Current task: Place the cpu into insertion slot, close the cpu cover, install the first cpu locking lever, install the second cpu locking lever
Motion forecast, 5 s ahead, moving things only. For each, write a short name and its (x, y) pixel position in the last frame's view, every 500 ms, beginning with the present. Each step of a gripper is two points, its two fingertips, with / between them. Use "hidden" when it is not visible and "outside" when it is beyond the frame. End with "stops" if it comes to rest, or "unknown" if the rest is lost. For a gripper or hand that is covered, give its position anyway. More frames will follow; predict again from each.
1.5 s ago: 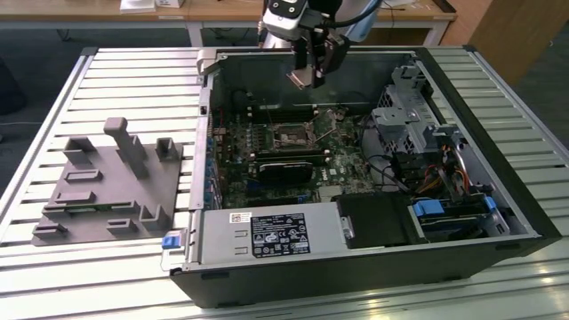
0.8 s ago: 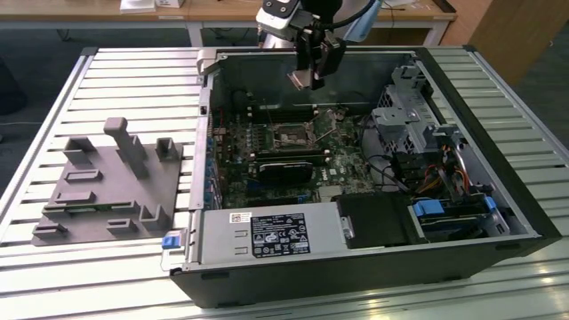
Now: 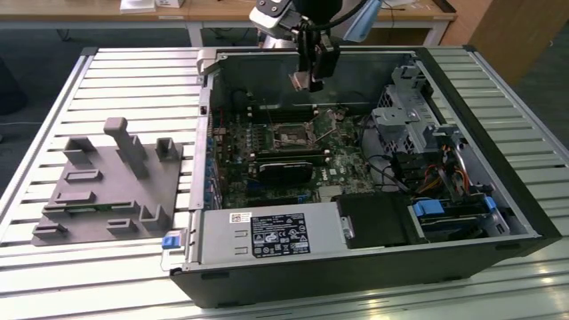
CPU chip: (302, 80) (302, 81) (302, 82) (302, 82) (302, 84) (301, 87) (301, 90) (301, 92) (301, 95) (301, 98) (301, 101)
gripper: (313, 97)/(305, 81) (312, 99)/(306, 82) (312, 100)/(307, 83) (311, 99)/(306, 82) (310, 102)/(305, 85) (310, 104)/(305, 88) (309, 106)/(304, 89) (310, 108)/(305, 92) (309, 111)/(305, 94) (309, 113)/(304, 97) (308, 117)/(303, 100)

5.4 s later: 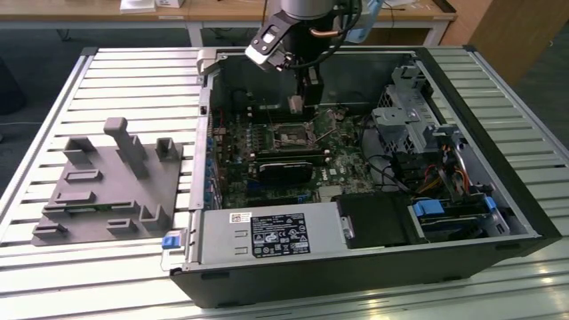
CPU chip: (300, 104) (300, 106) (299, 108) (298, 111) (296, 114) (296, 116) (295, 117) (294, 120) (293, 122) stops
gripper: (307, 119)/(303, 103) (307, 121)/(302, 105) (306, 123)/(302, 107) (304, 126)/(300, 110) (303, 129)/(299, 113) (302, 131)/(298, 115) (302, 133)/(298, 117) (300, 134)/(296, 118) (299, 137)/(295, 121) stops

